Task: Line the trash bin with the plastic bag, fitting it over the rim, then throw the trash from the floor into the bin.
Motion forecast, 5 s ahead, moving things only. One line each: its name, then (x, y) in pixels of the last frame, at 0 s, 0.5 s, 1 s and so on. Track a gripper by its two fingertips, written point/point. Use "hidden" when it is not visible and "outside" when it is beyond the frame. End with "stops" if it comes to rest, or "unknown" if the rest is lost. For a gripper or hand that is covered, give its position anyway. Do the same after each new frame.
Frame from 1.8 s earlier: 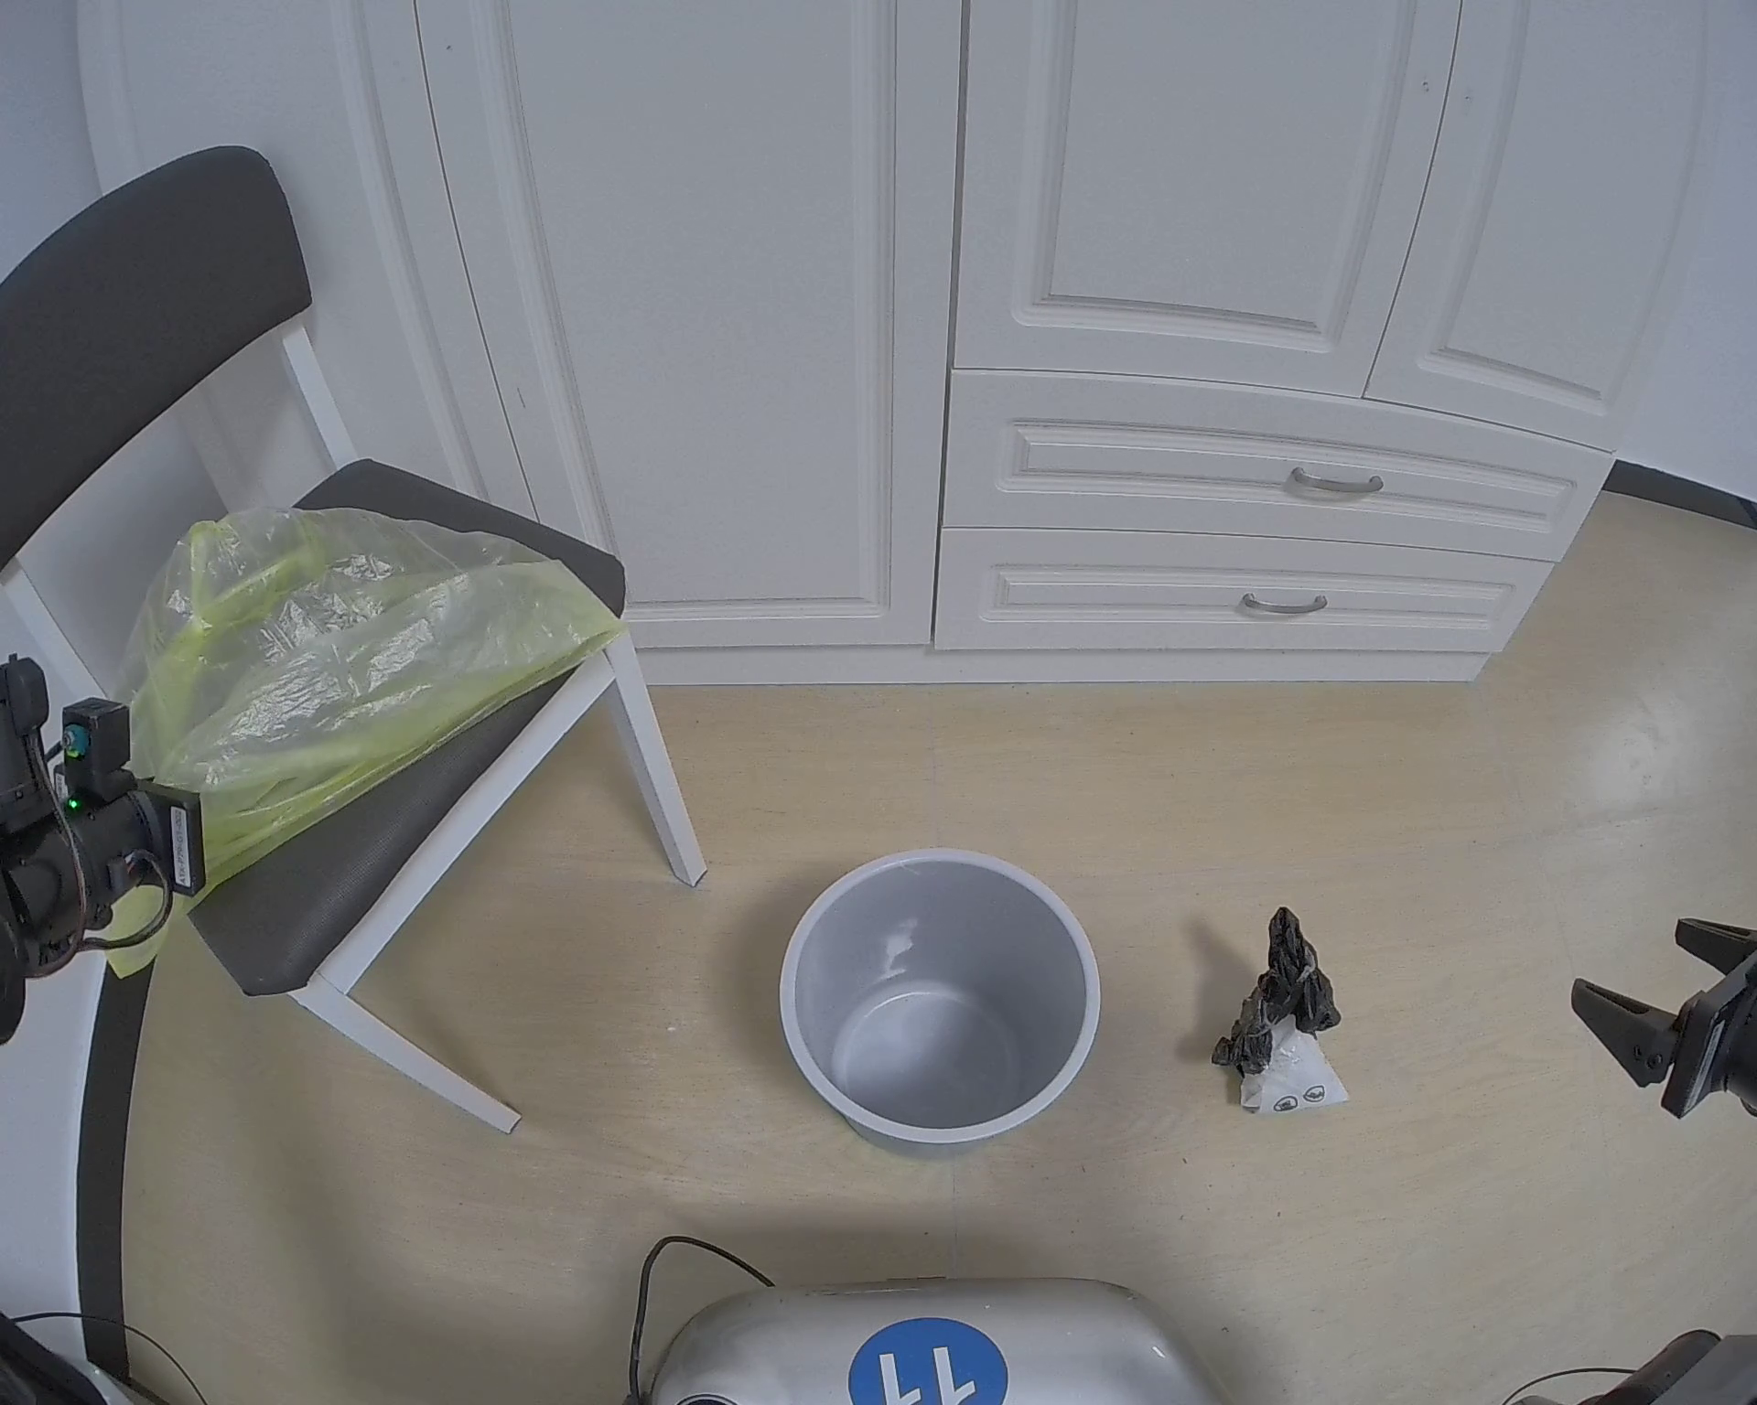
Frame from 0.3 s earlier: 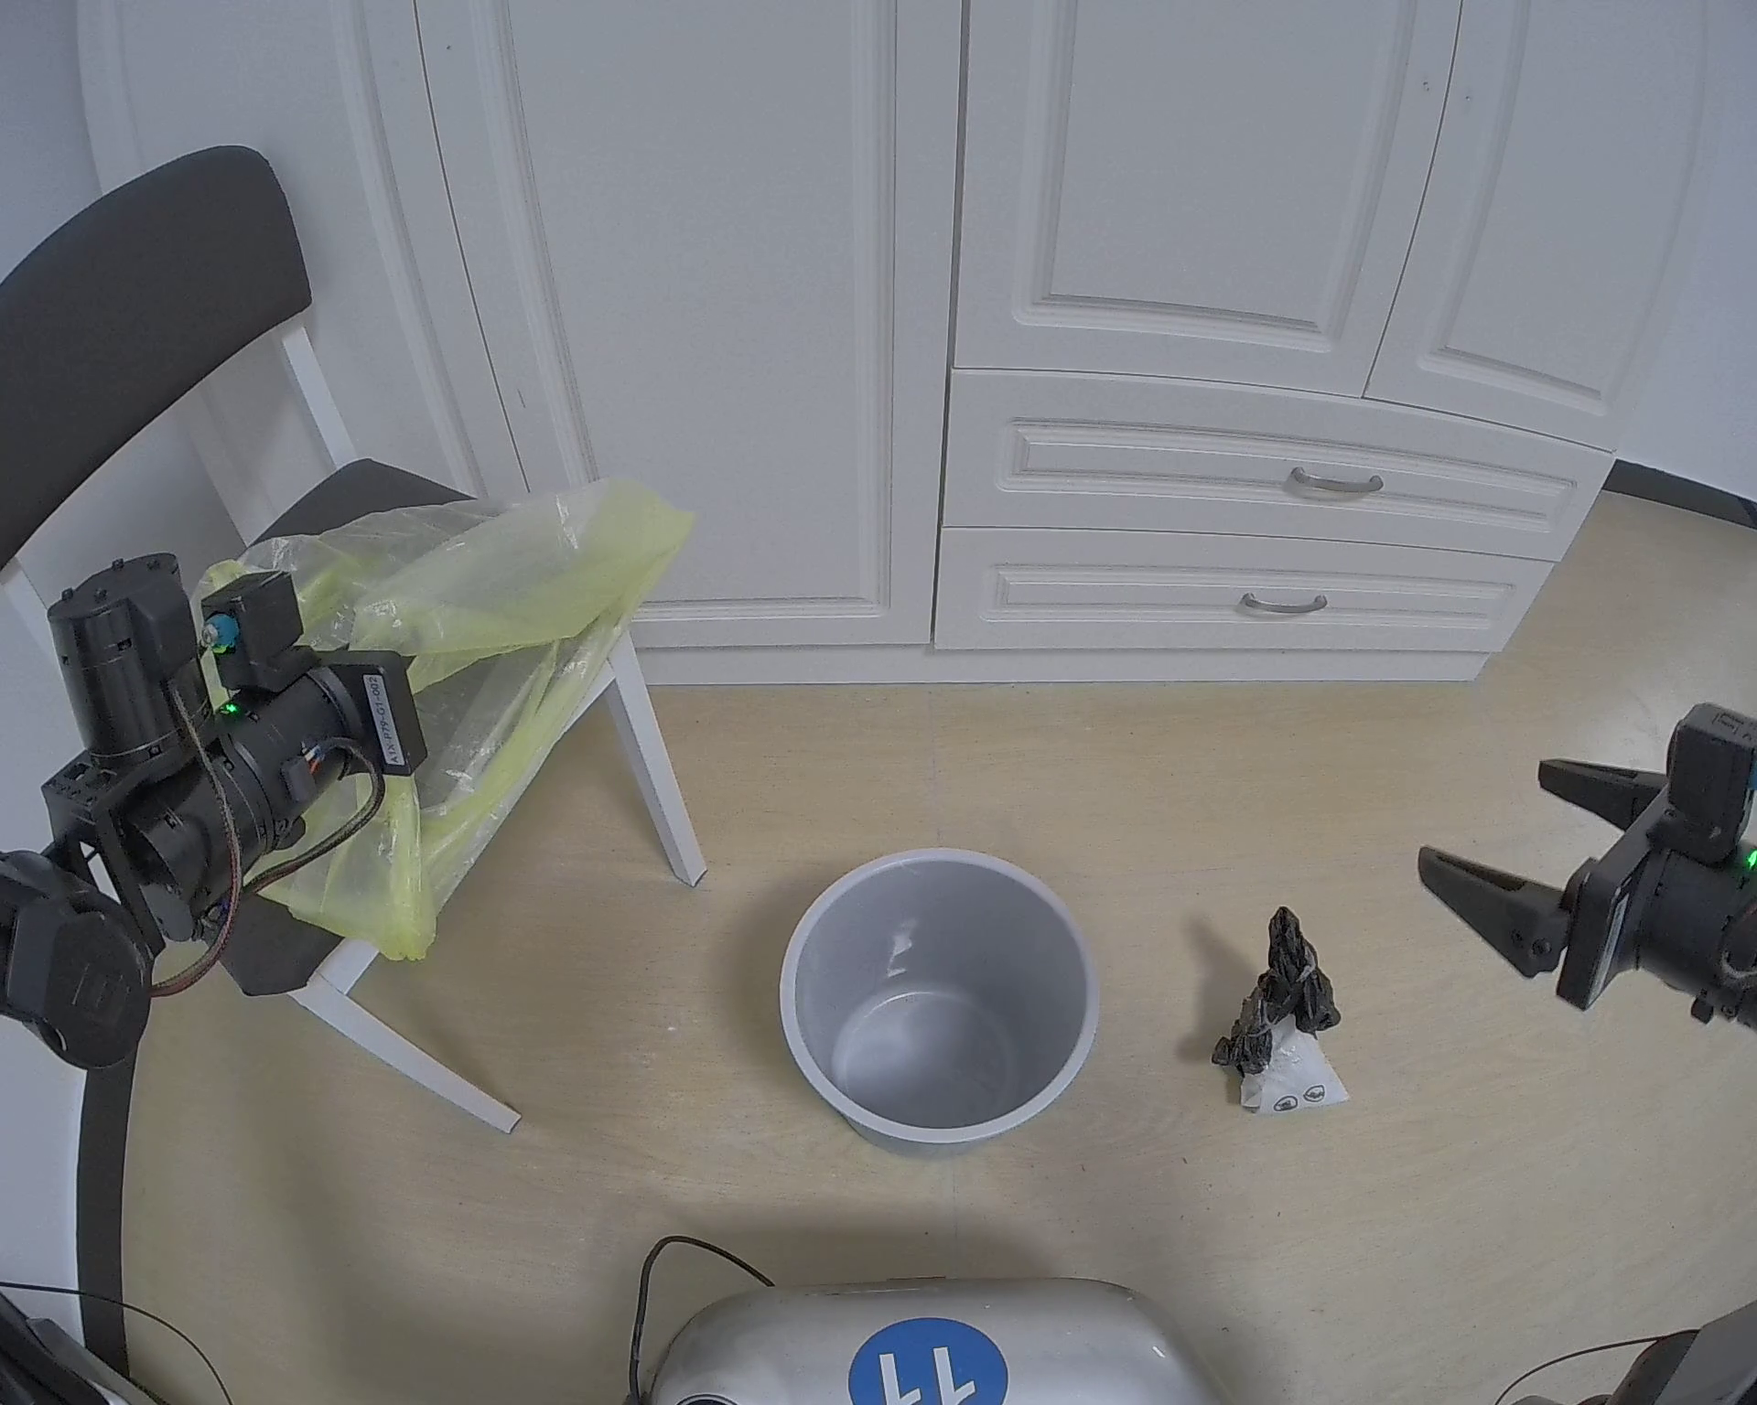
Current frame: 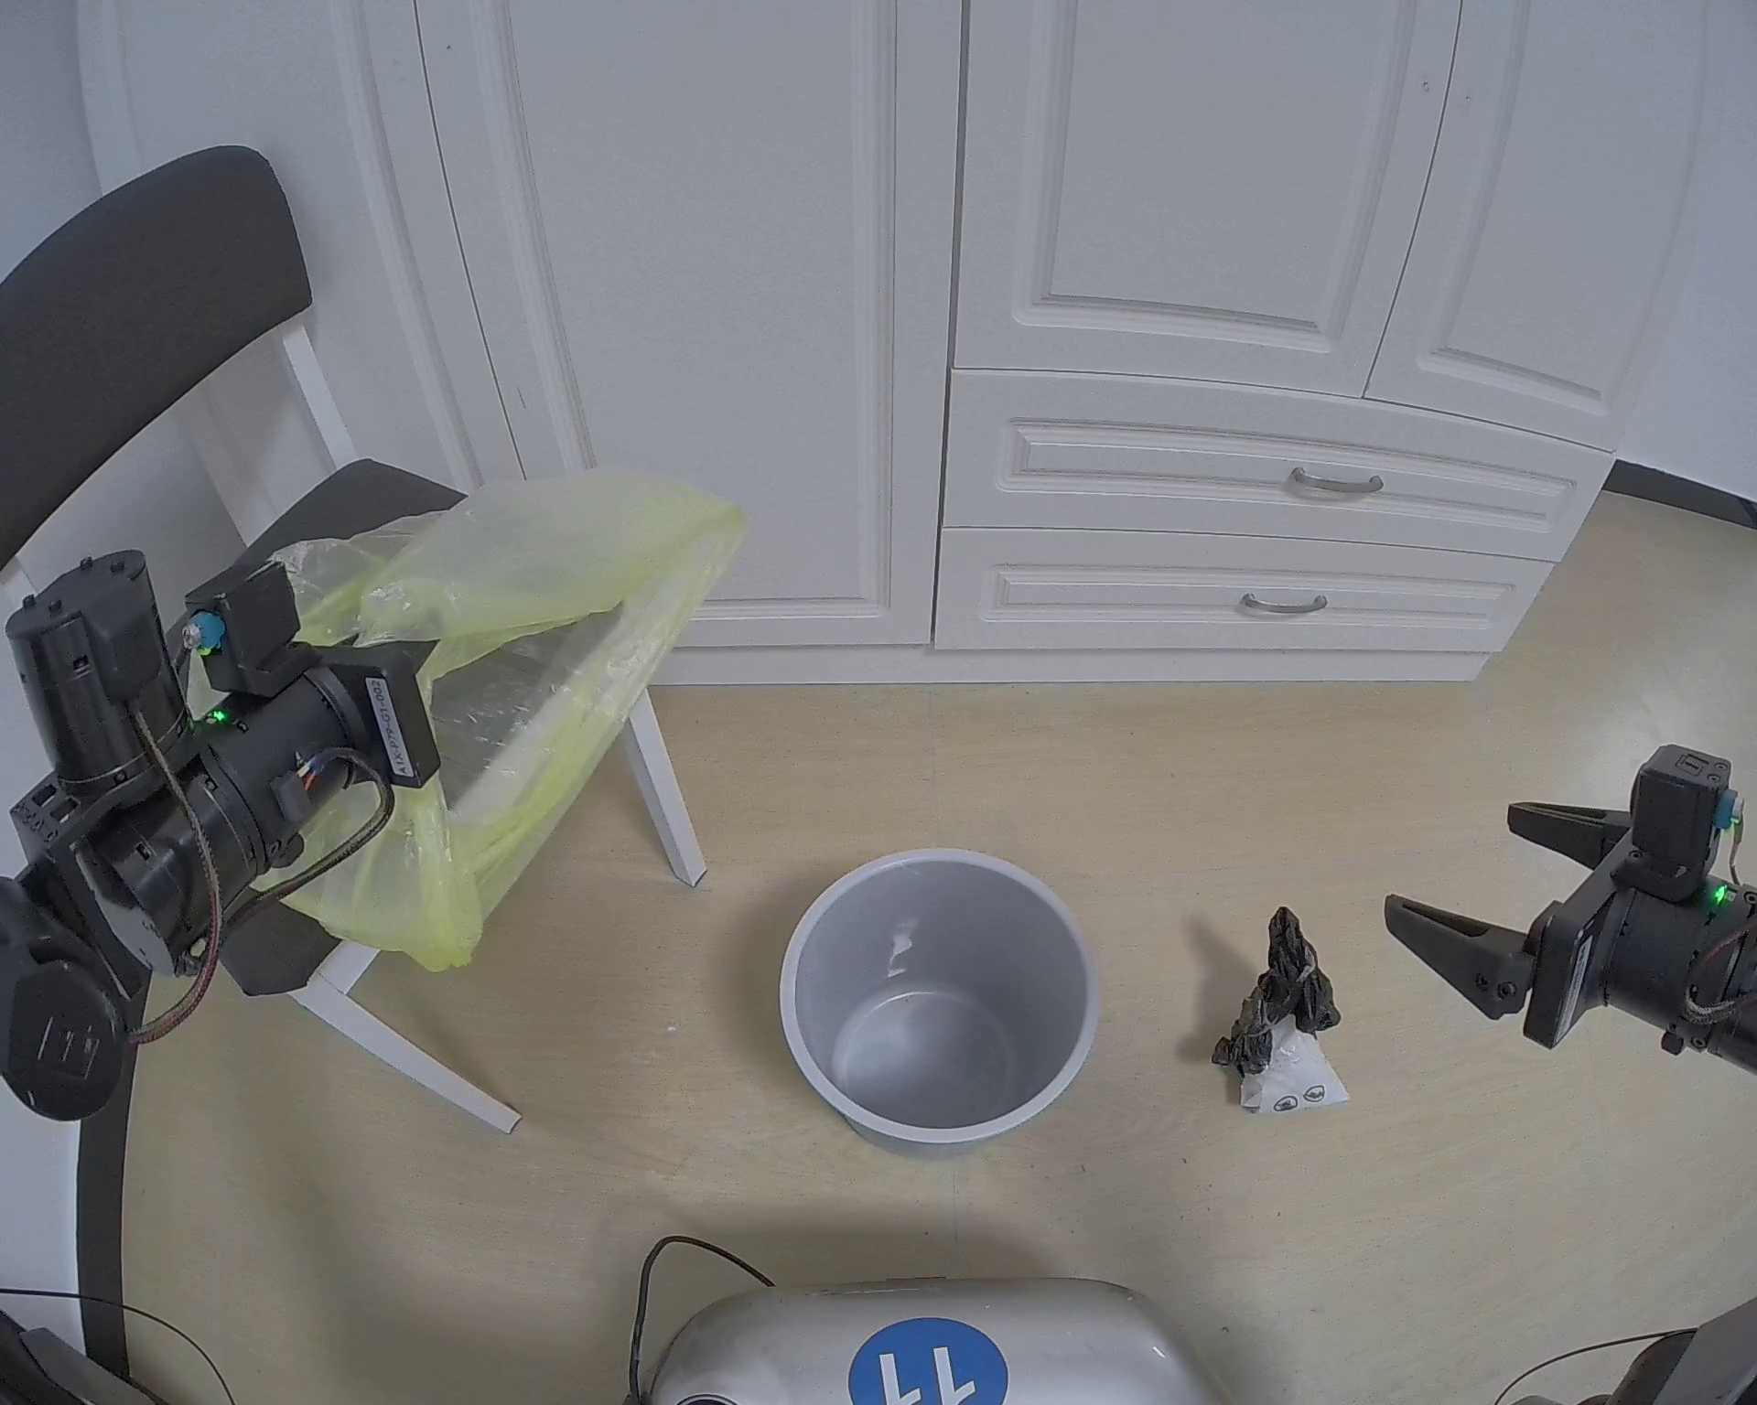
yellow translucent plastic bag: (478, 700) (582, 713) (703, 691) (716, 620) (635, 595) (573, 615) (585, 609) (572, 564) (549, 525) (520, 546) (491, 561)
robot's left gripper: (428, 621)/(437, 621) (489, 508)/(497, 507) (505, 320)/(515, 316) (446, 159)/(455, 149) (396, 69)/(403, 57) (427, 85)/(434, 72) (436, 84)/(443, 71) outside outside outside outside
robot's right gripper: (1391, 911)/(1508, 822) (1316, 912)/(1439, 829) (1180, 918)/(1327, 859) (1130, 843)/(1280, 830) (1067, 1112)/(1210, 1018) (933, 1021)/(1082, 950) (908, 926)/(1045, 901) (1018, 737)/(1110, 783) (919, 838)/(1024, 870) (872, 791)/(993, 839) (836, 846)/(962, 882)

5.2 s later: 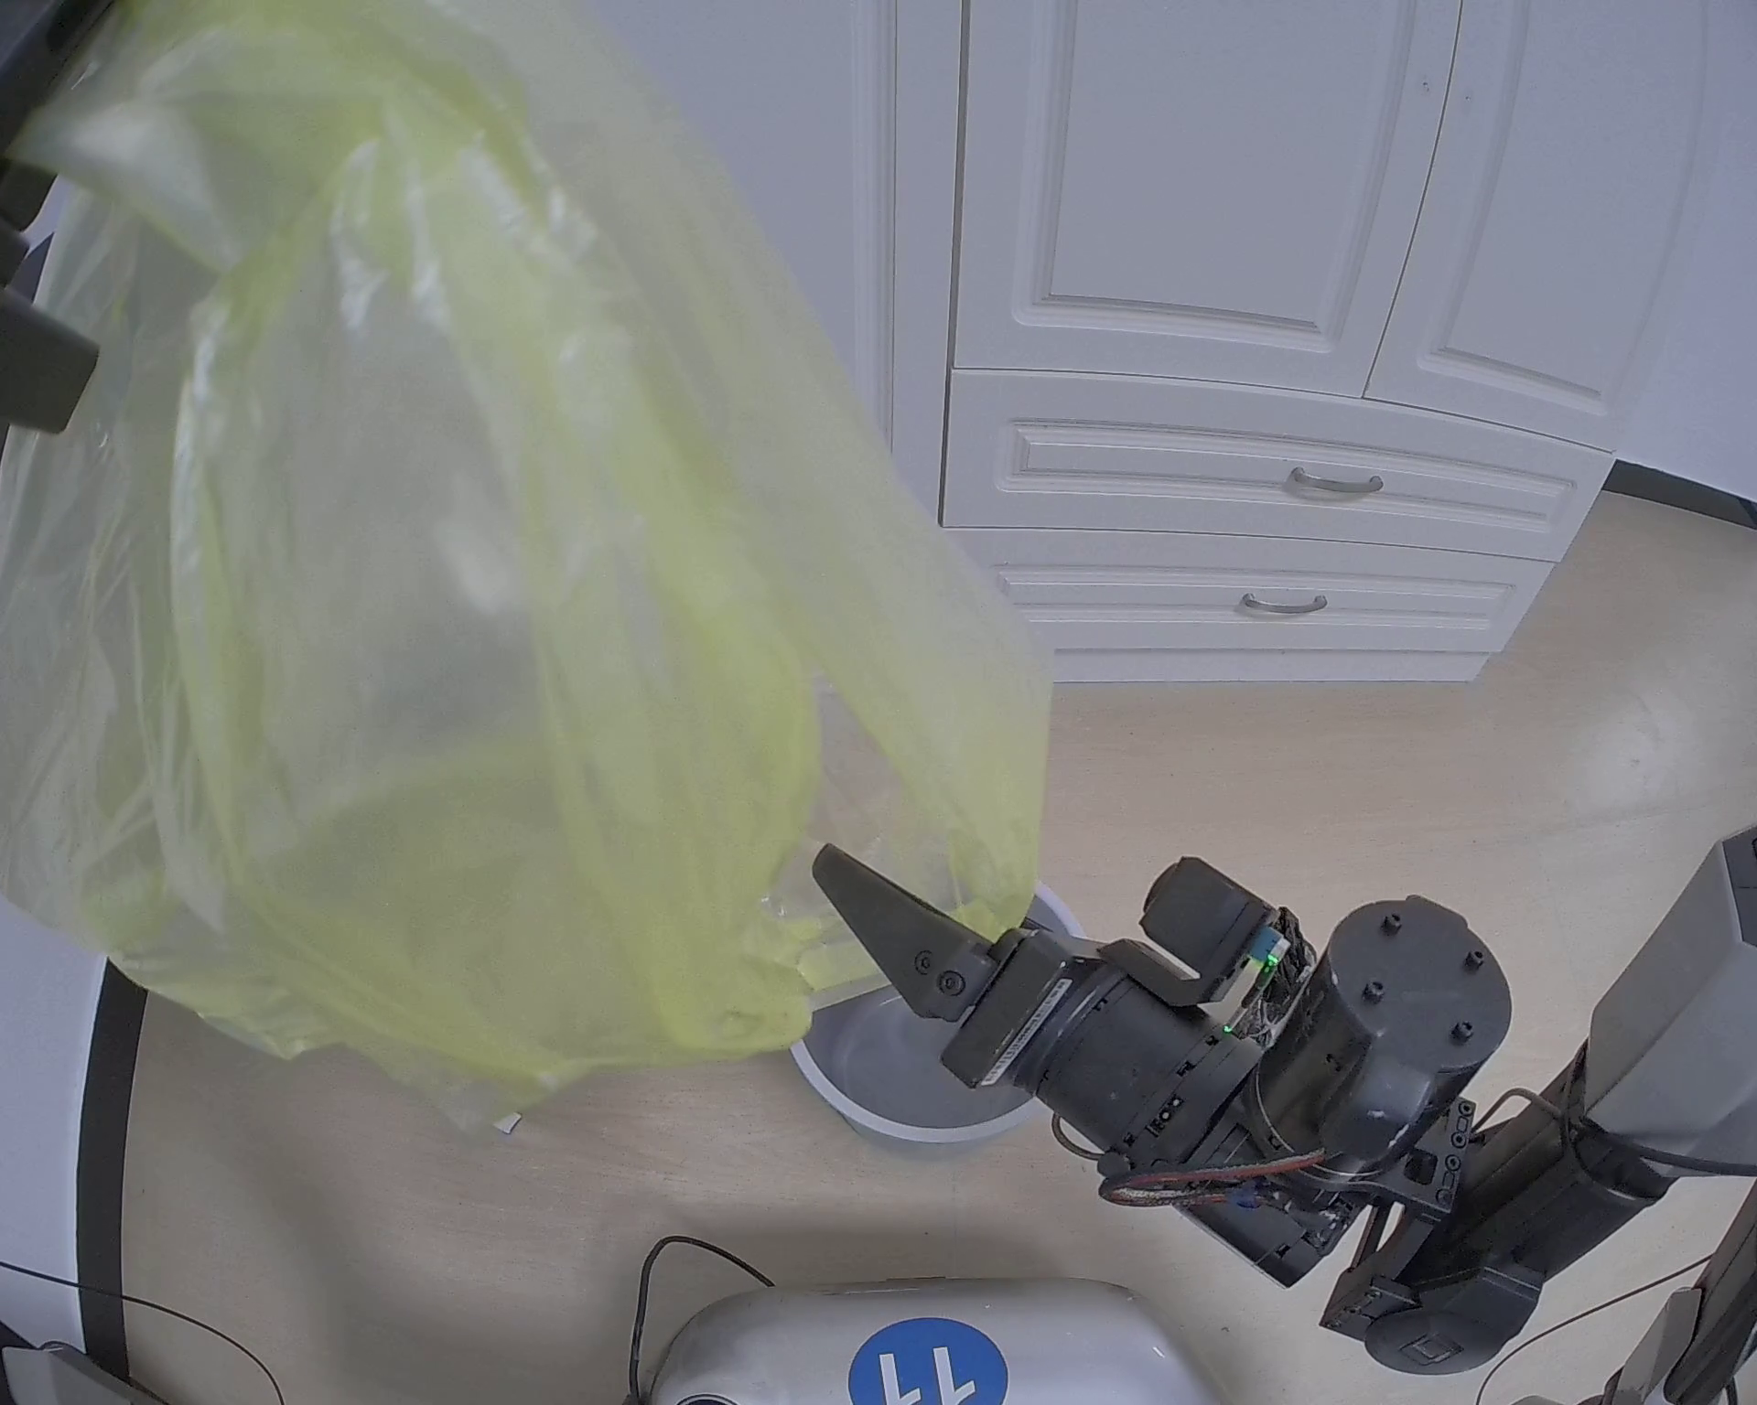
yellow translucent plastic bag: (480, 565) (494, 557) (533, 551) (714, 528) (906, 787) (981, 935) (1009, 915) (998, 932) (981, 929) stops
robot's left gripper: outside outside outside outside (672, 659)/(686, 662) (561, 818)/(571, 824) (628, 729)/(639, 732) (652, 802)/(662, 804) (691, 777)/(699, 777) (759, 797)/(766, 796) (804, 750)/(811, 748)
robot's right gripper: (825, 869)/(954, 900) (808, 867)/(939, 899) (848, 861)/(918, 878) (1025, 741)/(1032, 743) (1189, 836)/(1195, 837) (1337, 998)/(1343, 993) (1372, 983)/(1378, 978) (1287, 1030)/(1294, 1026) (1204, 981)/(1210, 979) (1120, 1003)/(1125, 1002) (1033, 1034)/(1038, 1034)

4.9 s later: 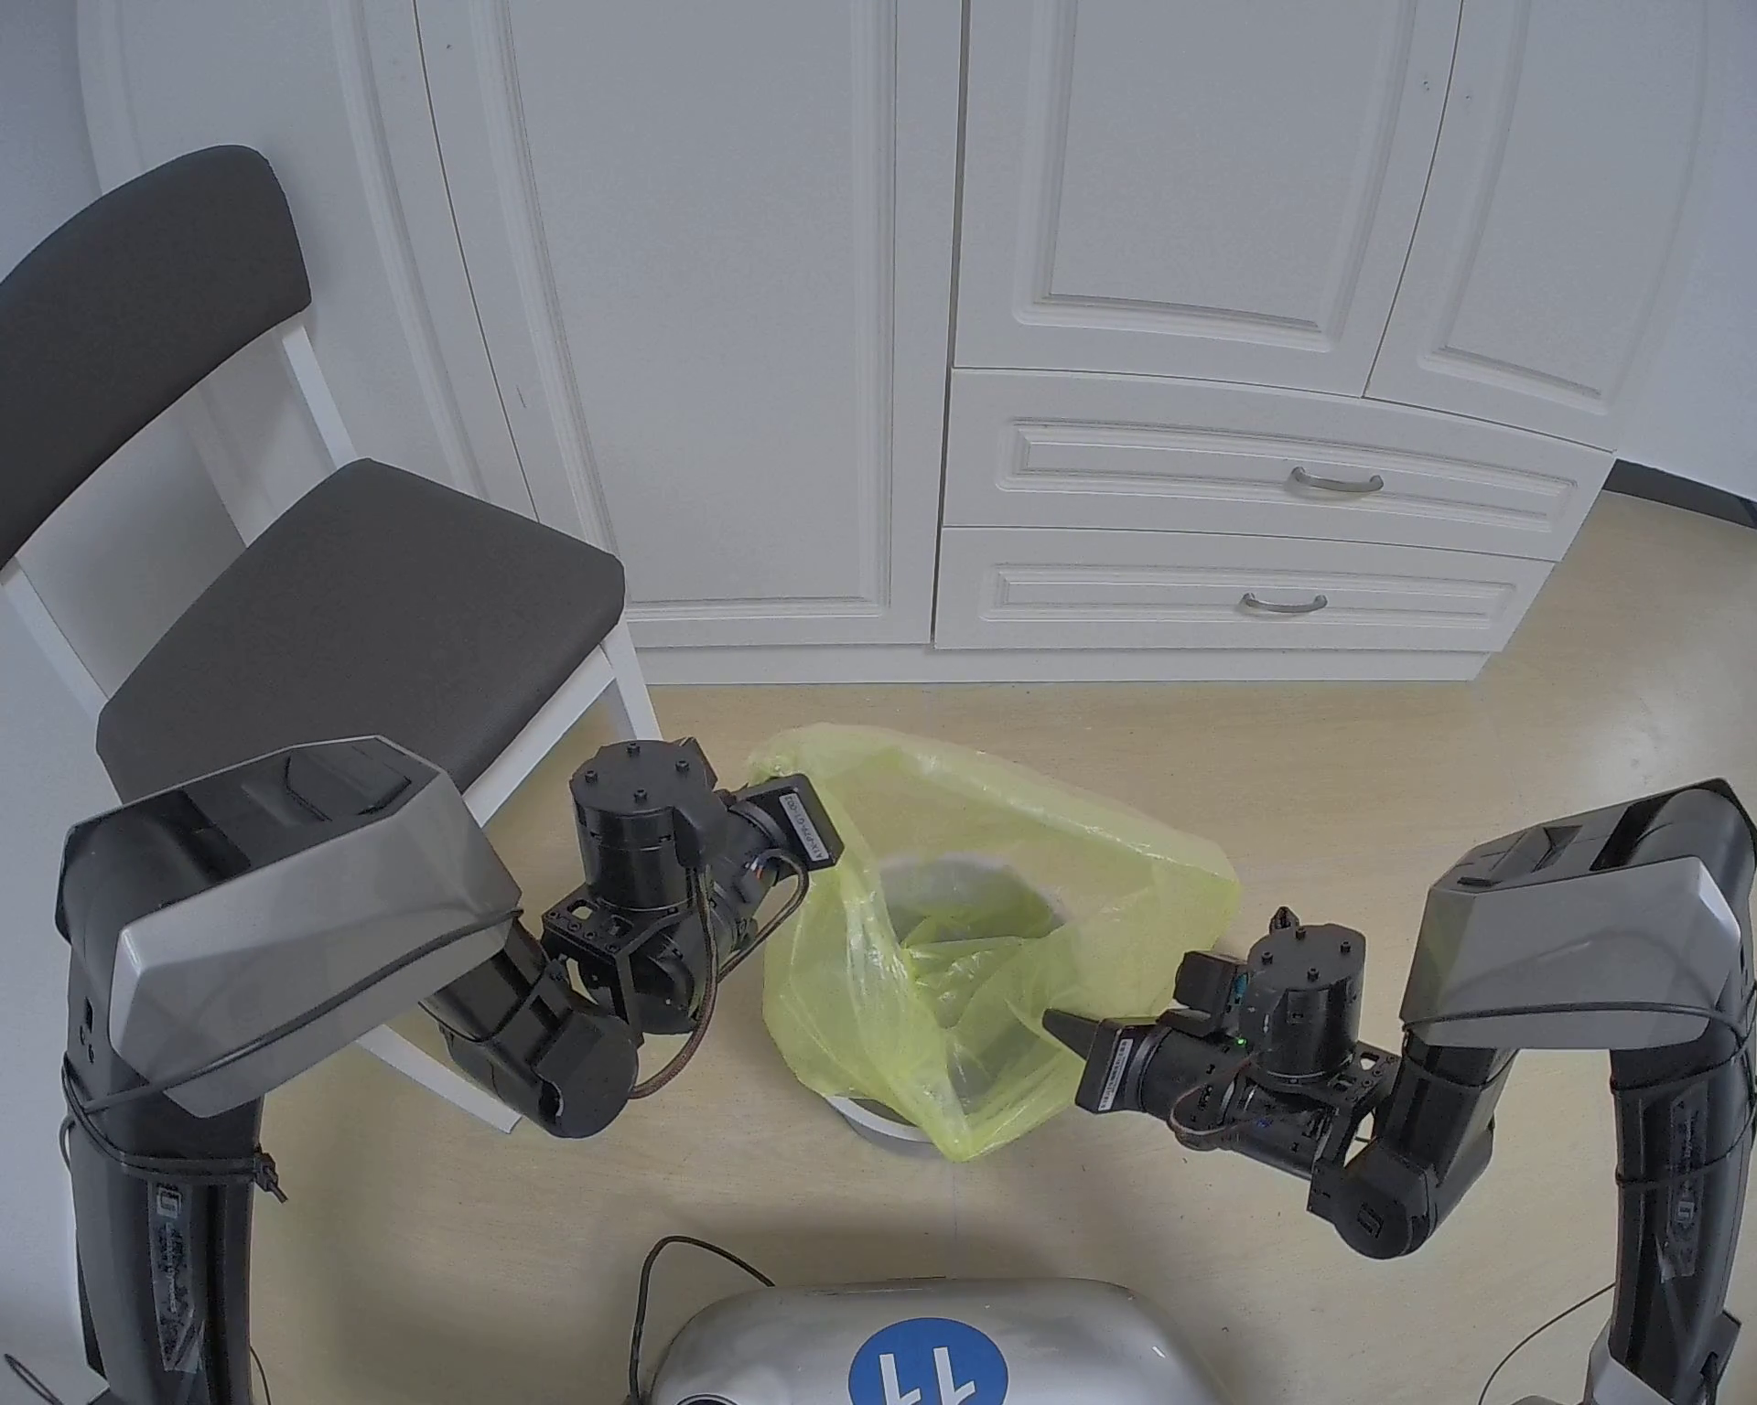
yellow translucent plastic bag: (972, 930) (991, 935) (1010, 916) (1019, 856) (1019, 837) (999, 851) (1013, 842) (1038, 825) (1043, 824) (1008, 887) (963, 946)
robot's left gripper: (791, 768)/(797, 766) (877, 680)/(883, 677) (960, 706)/(966, 703) (891, 673)/(896, 669) (844, 687)/(849, 684) (818, 714)/(823, 711) (836, 710)/(842, 709) (851, 705)/(857, 704) (870, 687)/(875, 686) (834, 776)/(839, 775) (781, 849)/(786, 849)
robot's right gripper: (1051, 1021)/(1056, 1021) (988, 1117)/(993, 1116) (1014, 1083)/(1019, 1083) (1113, 942)/(1117, 944) (1169, 849)/(1173, 851) (1142, 873)/(1146, 875) (1137, 829)/(1142, 831) (1141, 807)/(1147, 808) (1158, 814)/(1164, 815) (1119, 894)/(1124, 895) (1059, 965)/(1065, 965)

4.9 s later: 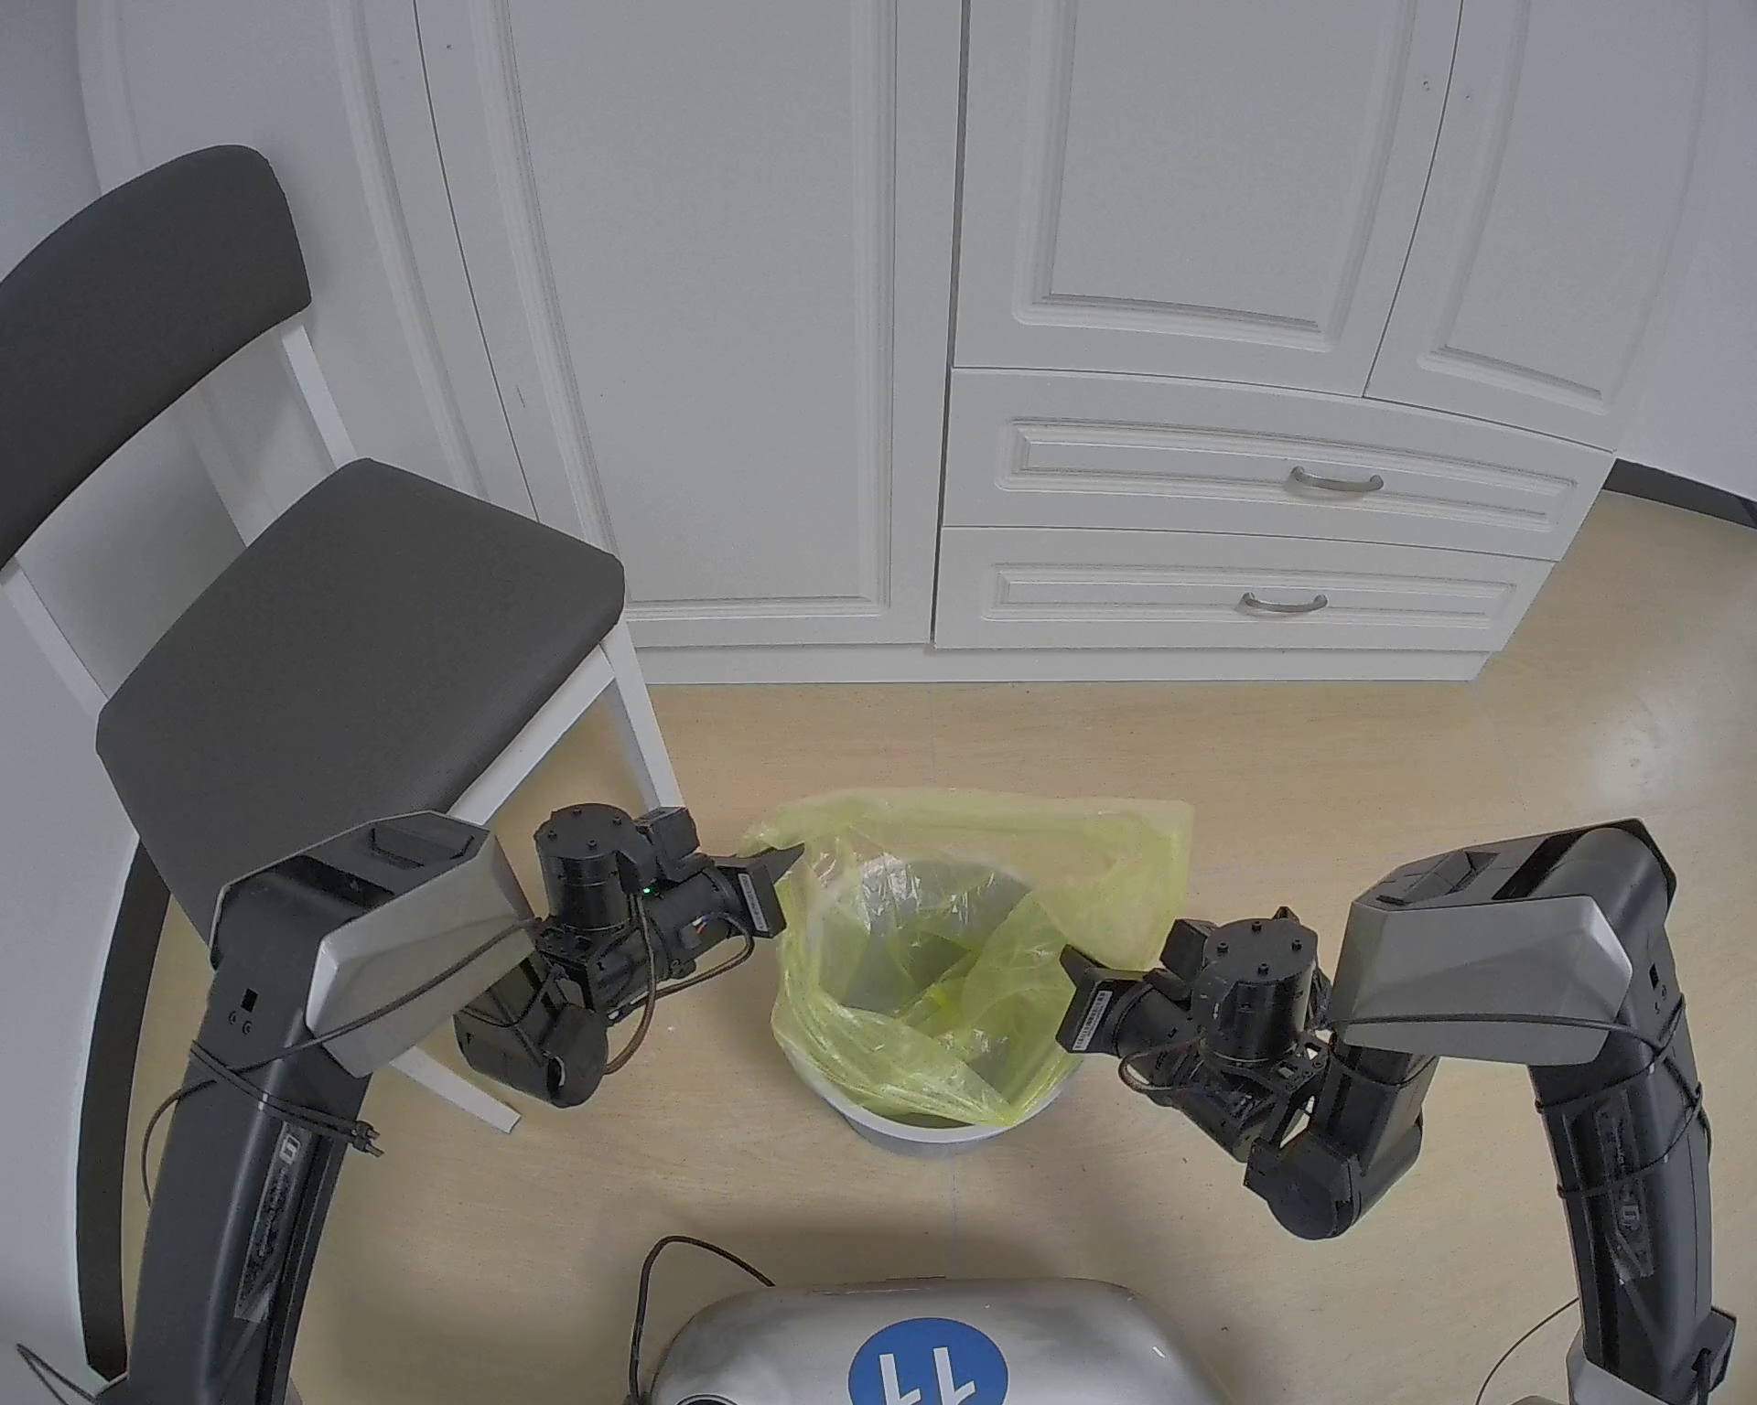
yellow translucent plastic bag: (966, 947) (947, 941) (936, 960) (928, 993) (920, 998) (915, 962) (914, 921) (926, 898) (933, 934) (918, 975) (897, 975)
robot's left gripper: (793, 840)/(798, 840) (737, 845)/(743, 846) (707, 838)/(713, 839) (693, 872)/(698, 873) (703, 906)/(709, 908) (712, 862)/(717, 862) (706, 773)/(712, 772) (690, 775)/(696, 774) (677, 823)/(684, 824) (687, 878)/(693, 880) (667, 838)/(672, 839)
robot's right gripper: (1068, 957)/(1073, 957) (1070, 943)/(1076, 943) (1156, 1019)/(1163, 1019) (1193, 1059)/(1200, 1057) (1177, 1120)/(1184, 1117) (1106, 1081)/(1112, 1080) (1126, 994)/(1132, 994) (1160, 954)/(1167, 955) (1225, 979)/(1232, 979) (1180, 1033)/(1186, 1032) (1113, 992)/(1120, 993)

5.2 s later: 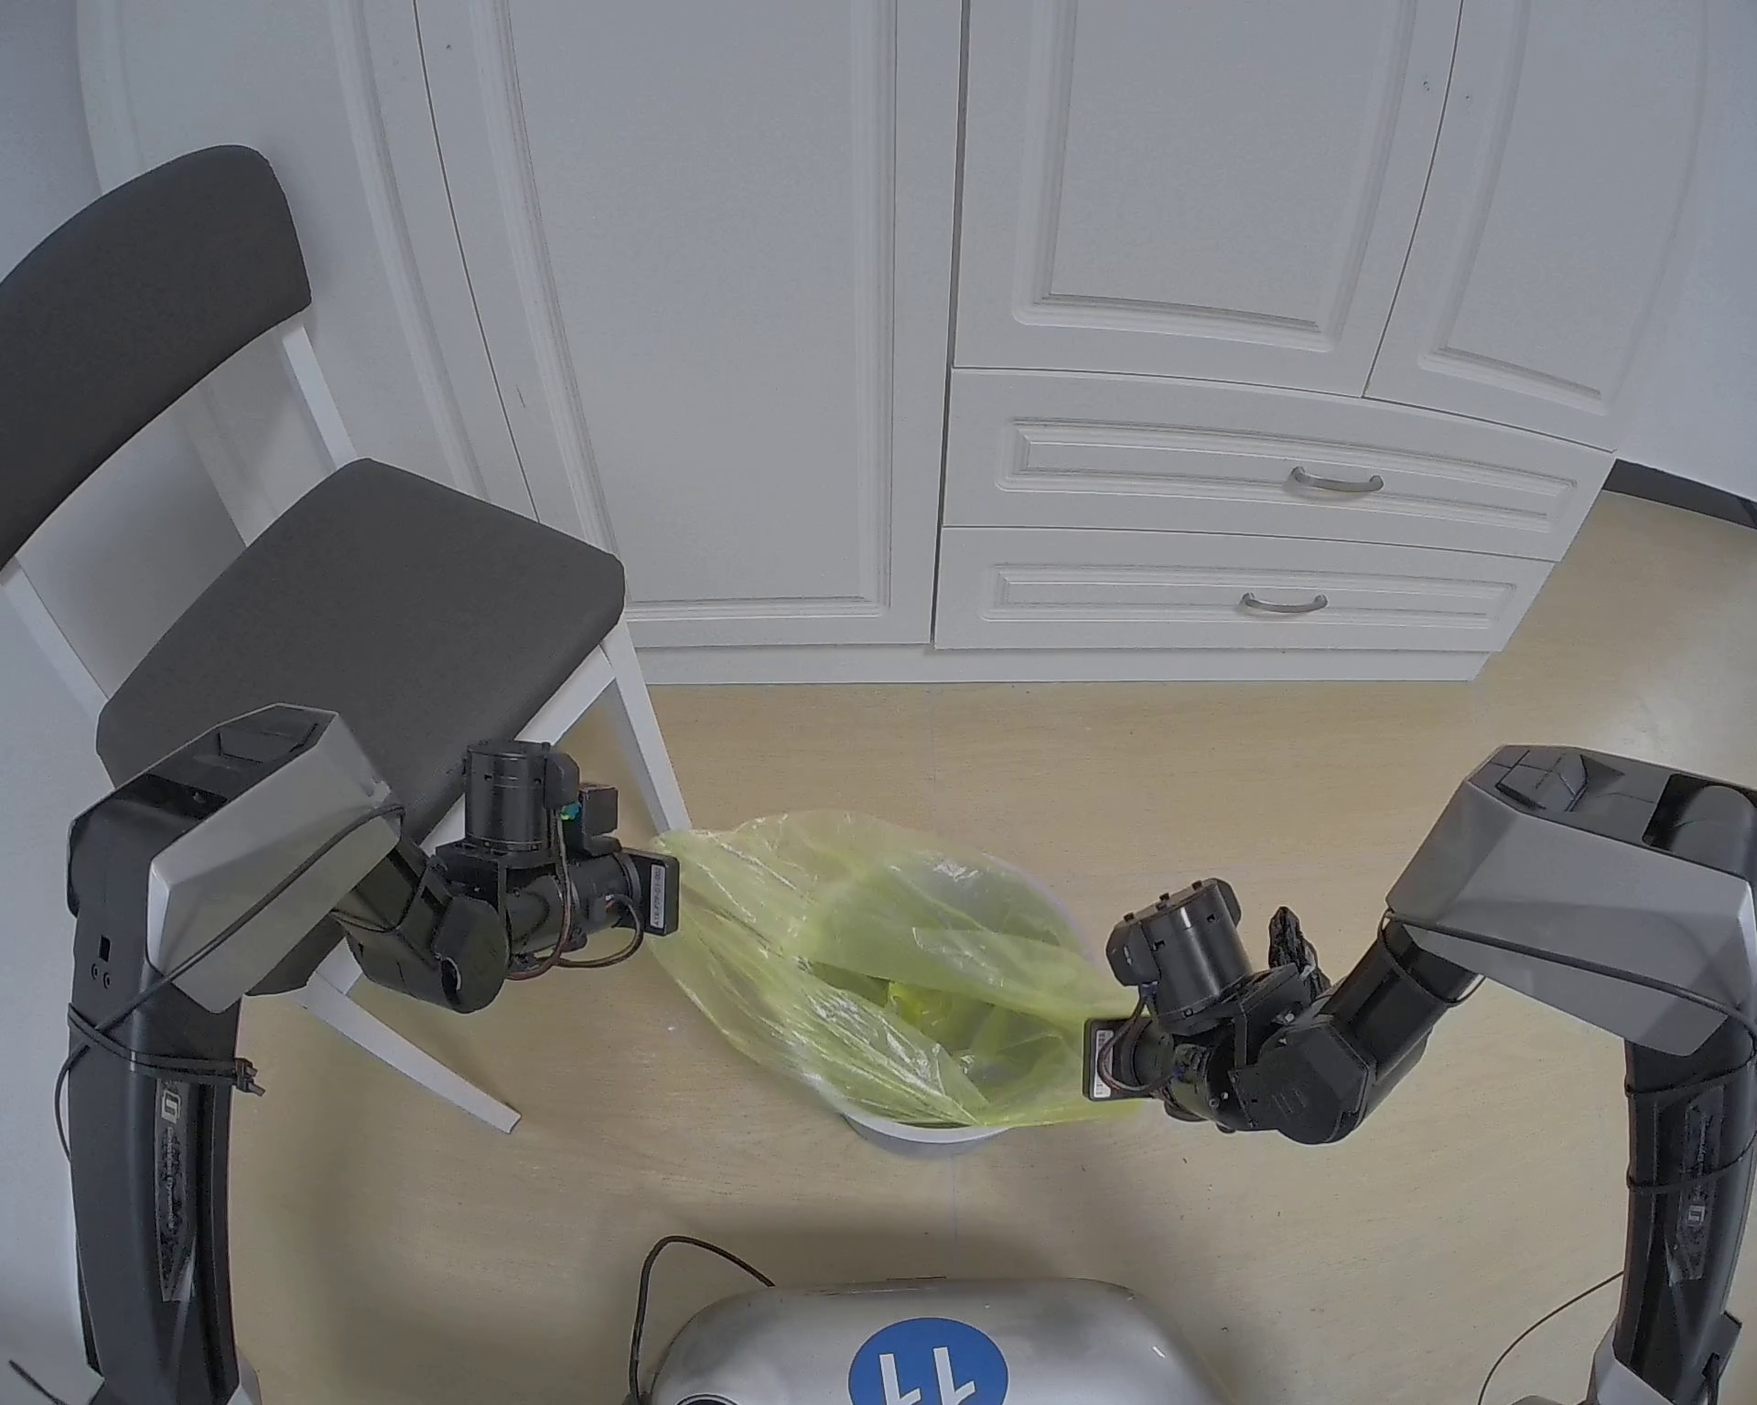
yellow translucent plastic bag: (887, 971) (900, 1022) (899, 1023) (895, 1014) (897, 1007) (895, 1008) (892, 1013) (890, 1017) (891, 1027) (899, 1021) (907, 1009)
robot's left gripper: (673, 863)/(678, 864) (662, 934)/(668, 935) (676, 929)/(681, 930) (676, 914)/(682, 916) (673, 878)/(679, 880) (685, 891)/(691, 893) (680, 896)/(686, 898) (674, 905)/(679, 907) (669, 918)/(678, 922) (610, 931)/(709, 981) (608, 910)/(707, 964)
robot's right gripper: (1127, 1045)/(1134, 1045) (1174, 1121)/(1181, 1118) (1155, 1127)/(1162, 1125) (1133, 1125)/(1171, 1116) (1123, 1135)/(1237, 1070) (1118, 1076)/(1238, 1003) (1035, 1102)/(1149, 1002) (993, 1078)/(1088, 983) (1049, 1019)/(1056, 1015) (1039, 996)/(1046, 995) (1035, 902)/(1041, 905)

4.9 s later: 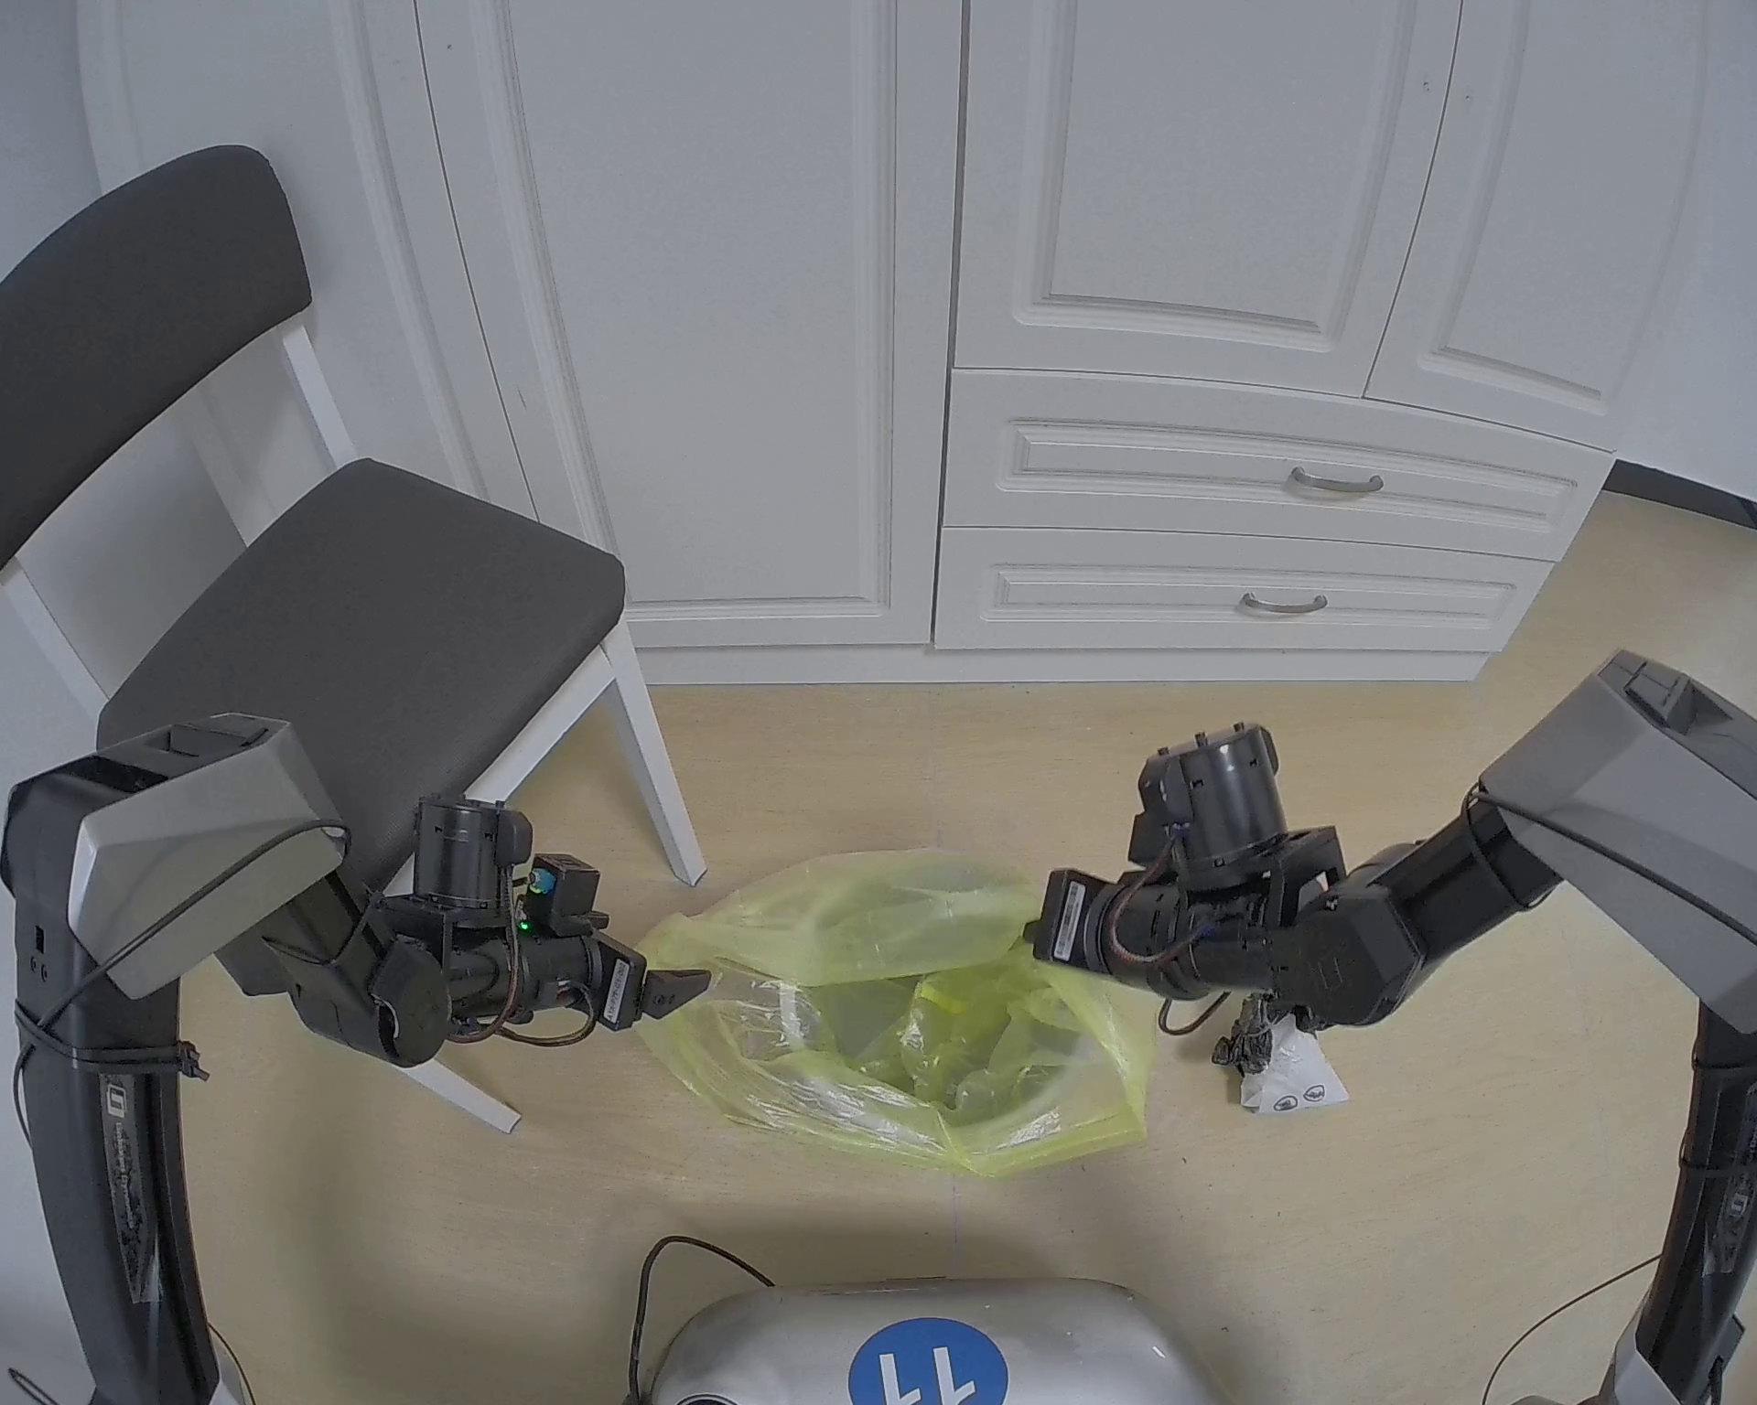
robot's left gripper: (608, 923)/(705, 976) (609, 894)/(709, 950) (617, 865)/(719, 925) (641, 853)/(746, 923) (654, 849)/(761, 926) (661, 834)/(770, 914) (671, 835)/(781, 917) (697, 848)/(807, 933) (718, 870)/(827, 956) (696, 900)/(804, 982) (674, 851)/(792, 912)
robot's right gripper: (1030, 940)/(1035, 941) (1007, 892)/(1104, 927) (1056, 928)/(1176, 904) (1035, 963)/(1155, 882) (1055, 1106)/(1154, 1000) (991, 1035)/(1107, 966) (952, 964)/(1079, 912) (954, 859)/(1088, 830) (1003, 777)/(1130, 767) (1009, 774)/(1134, 766) (1024, 760)/(1157, 749)

